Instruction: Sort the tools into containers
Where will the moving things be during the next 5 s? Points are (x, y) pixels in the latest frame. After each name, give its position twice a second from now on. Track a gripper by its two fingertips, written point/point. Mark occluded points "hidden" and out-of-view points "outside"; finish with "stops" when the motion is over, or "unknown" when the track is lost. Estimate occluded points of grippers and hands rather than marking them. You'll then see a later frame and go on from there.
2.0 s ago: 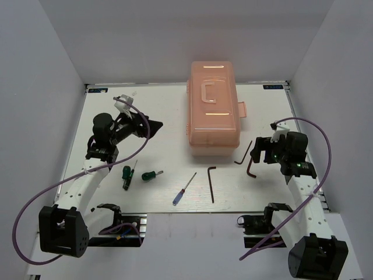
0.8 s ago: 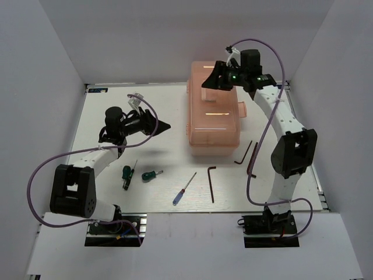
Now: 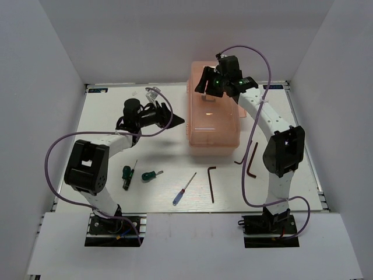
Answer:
pink plastic toolbox: (213, 108) (213, 108) (212, 108) (212, 108) (212, 108) (212, 108) (211, 108) (211, 108) (212, 107) (207, 100) (200, 106)
robot's left gripper: (178, 118)/(184, 121) (184, 113)/(190, 116) (184, 93)/(192, 97) (195, 89)/(203, 92) (203, 88)/(210, 90) (204, 88)/(210, 89) (205, 88)/(209, 88) (206, 88)/(209, 88) (205, 86)/(208, 85) (162, 72)/(164, 71) (147, 98)/(147, 98)
robot's right gripper: (196, 90)/(207, 93) (200, 91)/(204, 93) (200, 90)/(204, 92) (201, 89)/(204, 91) (201, 84)/(208, 89) (233, 83)/(243, 86) (247, 109)/(256, 114) (240, 112)/(244, 114) (244, 111)/(244, 112) (252, 109)/(253, 110) (257, 109)/(257, 110)

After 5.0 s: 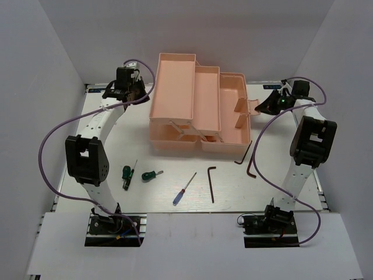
large brown hex key: (252, 161) (252, 161) (252, 161) (252, 161) (253, 160) (255, 160) (256, 160) (247, 142) (237, 122) (228, 126) (228, 126)
medium brown hex key: (211, 183) (211, 183) (211, 183) (211, 183) (211, 183) (211, 183) (211, 183) (212, 184) (212, 184) (214, 181) (227, 162)
robot's left gripper: (148, 98)/(148, 98) (133, 100)/(135, 99) (140, 130)/(147, 129) (169, 154)/(173, 155) (182, 158)/(189, 164) (191, 169)/(200, 174) (201, 176)/(212, 183) (205, 177)/(218, 183) (212, 179)/(213, 179) (213, 179)/(214, 180) (232, 153)/(233, 153)
robot's right gripper: (257, 109)/(258, 110) (259, 102)/(259, 103) (259, 116)/(271, 121) (257, 160)/(259, 160) (250, 162)/(256, 162) (256, 164)/(256, 164) (255, 162)/(255, 162) (249, 135)/(249, 135) (233, 117)/(247, 118) (256, 141)/(256, 141) (247, 159)/(253, 160)

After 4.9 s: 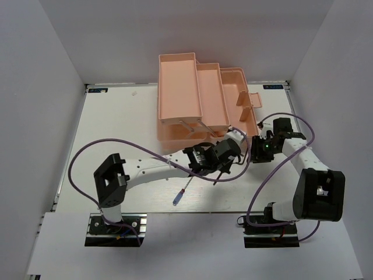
medium brown hex key: (223, 168) (234, 137) (234, 115) (236, 109) (237, 120) stops
small brown hex key: (244, 154) (244, 154) (244, 154) (244, 154) (244, 154) (244, 157) (243, 161) (246, 135) (239, 107) (234, 120) (234, 120)
robot's left gripper: (228, 161)/(229, 162) (241, 120)/(242, 120) (232, 105)/(233, 106) (235, 98)/(236, 98) (230, 102)/(241, 102) (187, 144)/(196, 146) (181, 178)/(190, 184) (179, 184)/(188, 190) (178, 185)/(186, 190) (179, 191)/(182, 193) (209, 172)/(210, 172)
robot's right gripper: (248, 161)/(253, 161) (246, 157)/(252, 159) (246, 155)/(251, 157) (242, 156)/(247, 157) (244, 153)/(248, 154) (248, 157)/(248, 157) (244, 162)/(244, 162) (248, 133)/(248, 133) (234, 106)/(245, 105) (243, 122)/(258, 121) (247, 152)/(247, 152)

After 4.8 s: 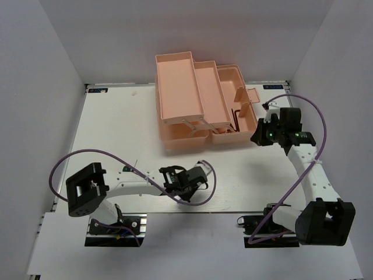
blue-handled screwdriver: hidden (234, 97) (227, 99) (217, 102) (211, 104) stops
robot's left gripper: (189, 193)/(189, 193) (232, 115)/(233, 116) (220, 98)/(222, 99) (214, 92)/(218, 93) (121, 151)/(139, 145) (114, 175)/(131, 166) (122, 174)/(127, 171) (125, 181)/(135, 176) (131, 175)/(138, 172) (128, 173)/(138, 168) (128, 173)/(138, 169)
robot's right gripper: (252, 139)/(252, 139) (251, 154)/(251, 154) (241, 159)/(249, 154) (224, 177)/(225, 165) (193, 181)/(191, 171) (161, 172)/(159, 159) (150, 174)/(150, 161) (186, 179)/(187, 174) (209, 185)/(210, 179) (213, 181)/(214, 175) (213, 178)/(215, 174)

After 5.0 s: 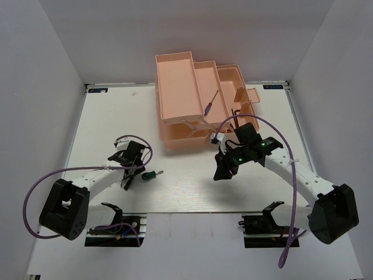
thin black-green screwdriver: (132, 177) (139, 176) (140, 176) (142, 178) (138, 153) (180, 102) (209, 88) (218, 92) (218, 101) (220, 103) (221, 104)
robot's left gripper: (128, 173)/(138, 169) (134, 171)/(138, 169) (136, 172)/(143, 170) (140, 173)/(141, 173) (136, 145)/(137, 145) (179, 95)/(180, 95) (218, 77)/(219, 77) (219, 83)/(220, 83) (215, 84)/(226, 85) (154, 113)/(171, 111) (121, 174)/(139, 165)
robot's right gripper: (213, 178)/(215, 174) (214, 177)/(216, 172) (215, 175)/(217, 170) (215, 175)/(219, 167) (221, 167)/(221, 167) (226, 163)/(226, 163) (228, 162)/(228, 162) (232, 159)/(232, 159) (227, 164)/(231, 158) (205, 190)/(202, 179) (171, 182)/(169, 167)

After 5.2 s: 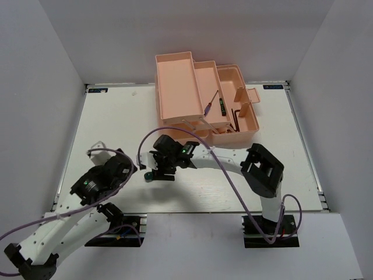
stubby green screwdriver: (153, 174) hidden (159, 185) (178, 184) (178, 163) hidden (178, 94) stops
stubby green screwdriver: hidden (124, 175) (124, 175) hidden hidden (124, 175) (125, 175) (133, 153) (151, 91) (175, 96) (182, 113)
robot's left gripper: (113, 176)/(130, 164) (101, 180)/(113, 164) (107, 187)/(119, 170) (112, 185)/(125, 171) (119, 171)/(136, 165) (116, 171)/(133, 165) (118, 173)/(132, 169) (125, 168)/(132, 166) (150, 83)/(157, 82) (172, 90)/(182, 88) (159, 82)/(168, 81)
robot's right gripper: (162, 179)/(160, 164) (152, 183)/(151, 170) (156, 187)/(155, 182) (184, 192)/(182, 187) (173, 133)/(175, 127) (174, 104)/(186, 90) (197, 100)/(212, 91) (211, 108)/(225, 101) (223, 135)/(223, 135) (217, 154)/(222, 142) (197, 155)/(195, 141)

